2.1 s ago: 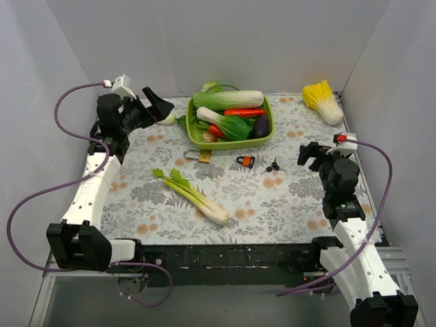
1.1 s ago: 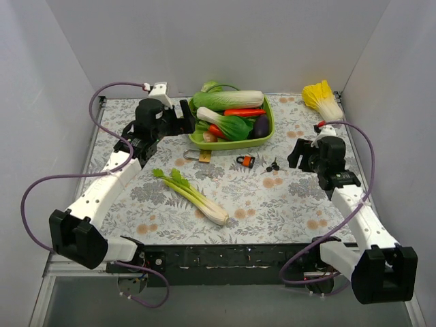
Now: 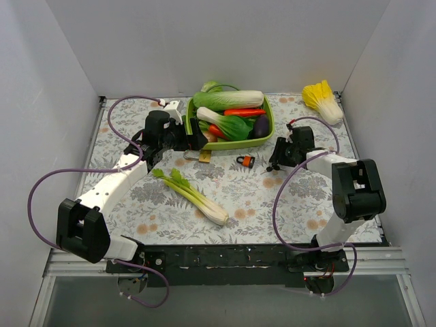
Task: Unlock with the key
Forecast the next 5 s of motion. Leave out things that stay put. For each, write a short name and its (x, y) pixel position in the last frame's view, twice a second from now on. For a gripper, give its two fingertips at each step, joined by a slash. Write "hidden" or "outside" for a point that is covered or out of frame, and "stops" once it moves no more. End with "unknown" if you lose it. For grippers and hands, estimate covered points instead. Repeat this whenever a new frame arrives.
black-headed keys on a ring: (272, 167) (271, 168) (270, 168) (268, 168) (253, 167) (243, 181) (240, 185) (240, 187) (240, 186) (243, 185) (249, 173)
robot's left gripper: (186, 140)/(207, 140) (187, 140)/(208, 140) (187, 140)/(208, 139) (187, 139)/(208, 139) (203, 145)/(219, 148) (227, 163)/(232, 170) (232, 171)/(234, 175) (236, 176)/(236, 176) (236, 177)/(236, 177) (236, 177)/(237, 177) (233, 171)/(239, 179)
robot's right gripper: (270, 160)/(278, 162) (269, 162)/(275, 163) (272, 161)/(274, 162) (269, 162)/(269, 162) (253, 159)/(253, 159) (240, 173)/(240, 173) (238, 178)/(238, 178) (236, 178)/(236, 178) (236, 180)/(236, 178) (236, 186)/(236, 183) (238, 178)/(238, 178)

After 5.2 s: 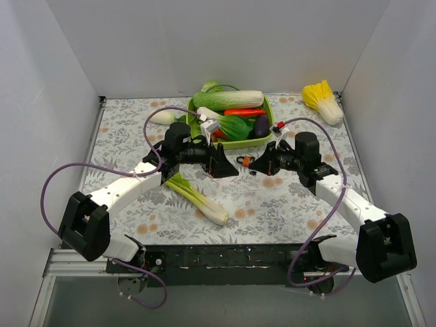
orange and black padlock: (246, 161) (246, 161) (244, 161) (240, 162) stops
black-headed keys on a ring: (251, 170) (261, 171) (261, 172) (252, 175) (255, 171) (270, 165) (280, 167) (280, 171) (279, 177) stops
robot's left gripper: (228, 163)/(239, 172) (216, 154)/(233, 161) (215, 154)/(232, 161) (214, 154)/(232, 161) (213, 154)/(231, 160) (222, 162)/(243, 168) (223, 166)/(240, 174) (233, 161)/(247, 171) (229, 161)/(248, 167) (226, 162)/(246, 160) (228, 162)/(247, 160)
robot's right gripper: (249, 166)/(249, 166) (264, 166)/(264, 166) (261, 163)/(261, 163) (248, 167)/(248, 167) (246, 175)/(246, 175) (276, 152)/(276, 152) (280, 163)/(280, 163) (280, 166)/(280, 166) (278, 172)/(278, 172) (279, 173)/(279, 173) (277, 176)/(277, 176)

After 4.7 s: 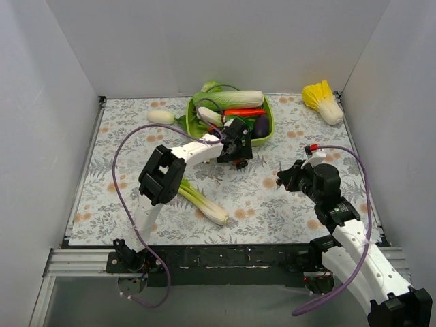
orange and black padlock: (239, 163) (239, 163) (238, 163) (237, 178) (238, 185) (241, 186) (241, 185) (242, 184) (241, 182) (244, 181) (248, 180)
black-headed keys on a ring: (279, 178) (278, 181) (276, 183) (268, 190) (250, 203) (247, 203) (246, 203) (246, 201) (246, 200) (249, 199) (253, 198)
robot's left gripper: (227, 161)/(247, 158) (230, 163)/(245, 162) (232, 164)/(243, 163) (232, 181)/(241, 177) (235, 186)/(242, 180) (238, 187)/(245, 182) (238, 187)/(246, 181) (239, 186)/(247, 181) (239, 186)/(246, 180) (241, 185)/(248, 180) (246, 184)/(253, 178)
robot's right gripper: (279, 173)/(279, 173) (277, 176)/(277, 176) (276, 178)/(276, 178) (266, 186)/(266, 186) (248, 201)/(248, 201) (245, 202)/(245, 202) (244, 199)/(244, 199) (245, 198)/(245, 198) (245, 196)/(245, 196) (247, 194)/(247, 194) (252, 192)/(252, 192)

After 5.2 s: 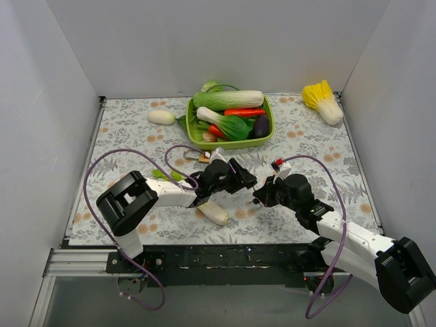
orange and black padlock: (249, 180) (252, 181) (253, 180) (256, 178) (258, 178) (261, 177) (261, 175) (261, 173) (261, 169) (260, 164) (262, 165)
black-headed keys on a ring: (255, 198) (258, 198) (260, 197) (262, 195) (264, 193) (266, 192) (266, 191) (265, 190) stops
robot's left gripper: (248, 184)/(255, 179) (250, 185)/(257, 180) (253, 184)/(260, 180) (255, 182)/(262, 178) (258, 182)/(265, 177) (261, 182)/(268, 178) (262, 180)/(270, 177) (263, 179)/(270, 176) (261, 175)/(268, 173) stops
robot's right gripper: (255, 192)/(255, 192) (257, 193)/(257, 193) (259, 191)/(259, 191) (261, 189)/(261, 189) (263, 187)/(263, 187) (265, 186)/(265, 186) (267, 184)/(267, 184) (266, 183)/(266, 183) (264, 181)/(264, 181) stops

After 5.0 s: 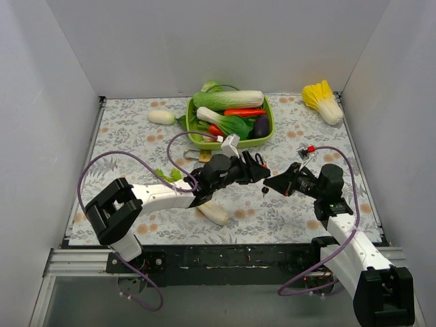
orange and black padlock: (262, 166) (258, 169) (244, 181) (236, 191) (235, 195) (235, 195) (234, 193) (234, 189) (236, 184) (242, 185) (250, 183)
black-headed keys on a ring: (265, 187) (258, 189) (237, 197) (229, 207) (228, 210) (226, 212) (223, 213) (223, 207) (226, 198) (232, 199) (242, 199)
robot's left gripper: (262, 173)/(270, 172) (254, 176)/(263, 176) (242, 186)/(246, 191) (236, 195)/(235, 200) (236, 197)/(234, 202) (235, 198)/(234, 202) (235, 197)/(234, 201) (233, 190)/(235, 195) (230, 181)/(236, 186) (235, 185)/(242, 189) (243, 183)/(251, 187)
robot's right gripper: (264, 180)/(265, 179) (267, 178)/(276, 174) (265, 168)/(272, 159) (252, 177)/(255, 164) (240, 183)/(240, 169) (239, 190)/(238, 177) (239, 186)/(239, 184) (241, 182)/(241, 182) (243, 176)/(243, 176) (252, 180)/(252, 180) (260, 177)/(260, 177)

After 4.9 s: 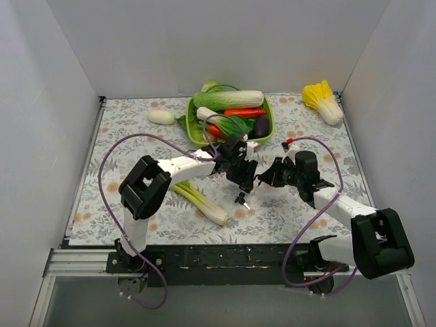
orange and black padlock: (249, 183) (252, 184) (258, 181) (269, 173) (274, 173) (275, 172) (275, 172) hidden hidden hidden hidden
black-headed keys on a ring: (242, 200) (242, 197) (247, 190) (258, 182) (265, 181) (267, 181) (267, 181) hidden (267, 181) (267, 181) hidden
robot's left gripper: (242, 182)/(250, 186) (236, 176)/(253, 182) (217, 160)/(239, 168) (191, 154)/(215, 157) (191, 156)/(214, 157) (197, 158)/(218, 157) (180, 157)/(201, 153) (180, 158)/(201, 153) (182, 146)/(203, 144) (182, 147)/(203, 144) (187, 142)/(207, 142)
robot's right gripper: (260, 177)/(260, 177) (265, 178)/(265, 178) (271, 176)/(271, 176) (284, 169)/(284, 169) (286, 170)/(293, 170) (282, 164)/(295, 164) (259, 162)/(272, 160) (234, 180)/(245, 175) (207, 177)/(216, 172) (211, 176)/(213, 176) (217, 175)/(217, 175)

